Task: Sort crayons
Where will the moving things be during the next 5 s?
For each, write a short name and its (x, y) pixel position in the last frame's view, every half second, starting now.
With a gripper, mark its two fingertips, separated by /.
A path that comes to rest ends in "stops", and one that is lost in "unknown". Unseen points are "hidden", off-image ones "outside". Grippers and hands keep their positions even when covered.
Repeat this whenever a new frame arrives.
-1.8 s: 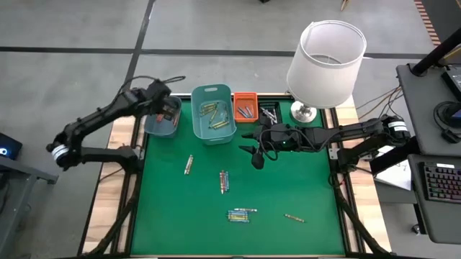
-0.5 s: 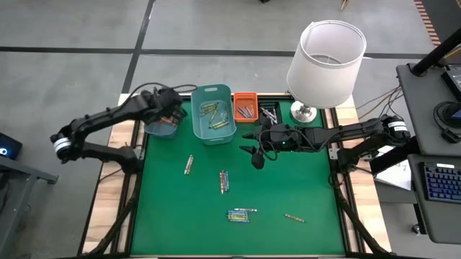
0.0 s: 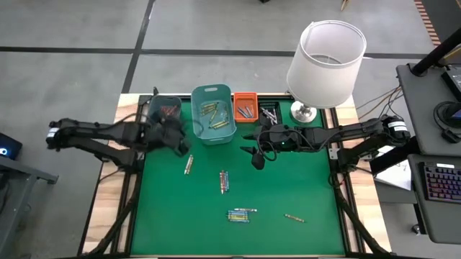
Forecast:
white crayon: (187, 164) hidden hidden (187, 164) (187, 164) (187, 164) (188, 165) (198, 158) (208, 155) (214, 160) (220, 164)
robot's left gripper: (185, 123)/(188, 126) (194, 164)/(195, 168) (188, 166)/(190, 170) (181, 159)/(184, 161) (184, 158)/(189, 162) (184, 160)/(189, 164) (185, 161)/(188, 163) (187, 160)/(187, 160) (214, 157)/(214, 157) (215, 163)/(215, 163) (227, 165)/(227, 165)
robot's right gripper: (241, 148)/(243, 139) (240, 147)/(243, 139) (241, 149)/(243, 141) (240, 149)/(242, 140) (240, 149)/(242, 140) (240, 149)/(242, 140) (240, 149)/(242, 140) (240, 150)/(243, 142) (234, 155)/(236, 145) (228, 163)/(227, 152) (228, 165)/(227, 153)

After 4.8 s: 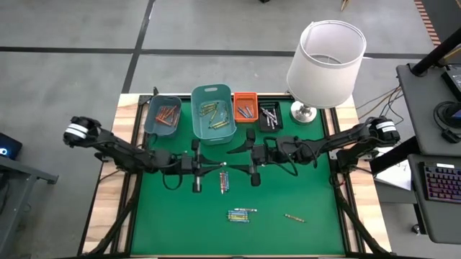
white crayon: (217, 165) (224, 163) (228, 163) (234, 154) (243, 140) hidden hidden hidden hidden hidden hidden
robot's left gripper: (221, 165)/(221, 165) (232, 165)/(232, 165) (232, 164)/(232, 164) (231, 158)/(232, 165) (216, 147)/(218, 154) (212, 145)/(213, 152) (212, 145)/(213, 152) (200, 145)/(203, 151) (181, 156)/(185, 160) (185, 161)/(189, 165) (187, 164)/(191, 167)
robot's right gripper: (228, 165)/(227, 153) (228, 166)/(227, 154) (227, 161)/(227, 161) (227, 160)/(227, 160) (250, 115)/(250, 115) (268, 105)/(268, 104) (267, 107)/(270, 106) (259, 114)/(263, 111) (250, 123)/(254, 119) stops

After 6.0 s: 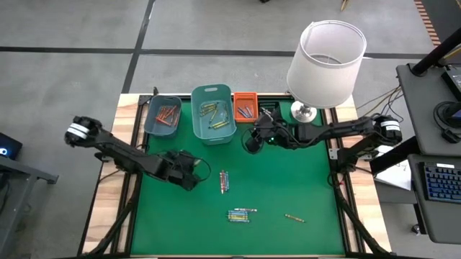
yellow crayon: (194, 165) (207, 157) (206, 158) (208, 158) (210, 156) (214, 142) (220, 119) (214, 110) (207, 111) hidden hidden
robot's left gripper: (194, 165)/(194, 165) (210, 155)/(210, 155) (208, 159)/(208, 159) (215, 158)/(215, 158) (215, 154)/(216, 156) (203, 139)/(206, 146) (185, 126)/(189, 133) (181, 122)/(186, 128) stops
robot's right gripper: (248, 128)/(251, 124) (234, 143)/(236, 138) (225, 158)/(225, 150) (217, 159)/(216, 148) (213, 155)/(213, 153) (210, 132)/(210, 131) (222, 113)/(222, 112) (212, 108)/(212, 108) (210, 111)/(210, 110) (211, 116)/(213, 113) (212, 121)/(215, 115)

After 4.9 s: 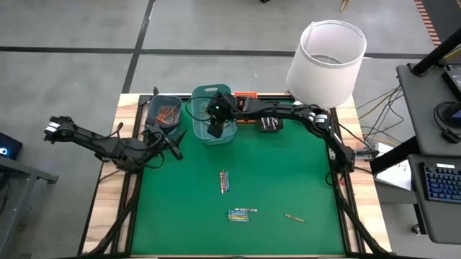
yellow crayon: (295, 218) (295, 218) (295, 218) hidden hidden hidden hidden hidden hidden (253, 193) (232, 174)
robot's left gripper: (181, 123)/(187, 128) (185, 125)/(190, 131) (186, 126)/(192, 132) (188, 126)/(193, 132) (191, 129)/(196, 135) (195, 133)/(199, 139) (195, 133)/(200, 140) (195, 133)/(200, 140) (196, 139)/(200, 145) (196, 156)/(199, 163) (205, 167)/(207, 175)
robot's right gripper: (211, 119)/(214, 113) (224, 139)/(224, 133) (258, 182)/(257, 176) (287, 206)/(286, 201) (294, 220)/(296, 213) (298, 226)/(299, 219) (293, 220)/(294, 214) (291, 217)/(291, 216) (277, 206)/(277, 206) (250, 195)/(250, 195) (230, 177)/(229, 177)

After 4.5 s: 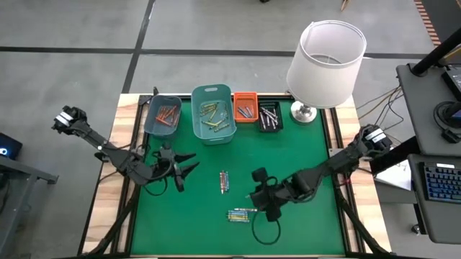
yellow crayon: (254, 194) (233, 175) (224, 146) (216, 118) (210, 113) (206, 122) (203, 130) stops
robot's left gripper: (196, 155)/(199, 162) (204, 167)/(207, 175) (205, 165)/(209, 172) (194, 149)/(199, 158) (177, 130)/(182, 138) (178, 131)/(183, 139) (180, 134)/(186, 141) (185, 138)/(190, 145) (194, 149)/(199, 156) (209, 168)/(212, 173) (218, 184)/(222, 188)
robot's right gripper: (252, 196)/(251, 195) (231, 179)/(231, 179) (218, 147)/(218, 146) (220, 114)/(220, 113) (204, 98)/(204, 97) (212, 104)/(212, 104) (211, 106)/(213, 102) (218, 113)/(219, 108) (238, 147)/(238, 143) (266, 153)/(266, 150) (287, 183)/(287, 181)

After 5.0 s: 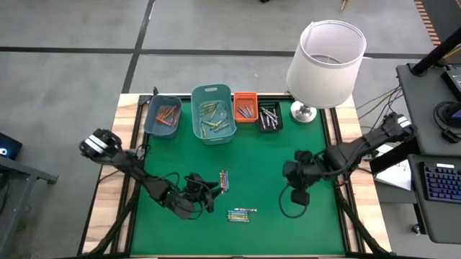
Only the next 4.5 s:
white crayon: (221, 183) (221, 183) (221, 183) (221, 183) (221, 183) (219, 183) (216, 181) (216, 178) (226, 179) (218, 173)
blue crayon: (225, 181) (225, 181) (225, 181) (225, 181) (226, 181) (232, 181) (243, 180) (250, 179) stops
blue crayon: (228, 181) (228, 181) (228, 181) (228, 181) (229, 180) (235, 179) (246, 179) (254, 178) stops
robot's left gripper: (219, 184)/(223, 189) (219, 189)/(224, 194) (214, 185)/(219, 189) (216, 178)/(222, 181) (216, 176)/(222, 179) (216, 176)/(222, 180) (215, 177)/(217, 178) (216, 179)/(216, 179) (230, 177)/(230, 177) (220, 171)/(220, 171)
robot's right gripper: (288, 184)/(288, 182) (297, 191)/(297, 189) (293, 183)/(294, 180) (293, 182)/(293, 179) (292, 181)/(292, 179) (292, 181)/(292, 179) (291, 180)/(291, 178) (284, 186)/(284, 183) (260, 188)/(260, 185) (254, 174)/(254, 171)

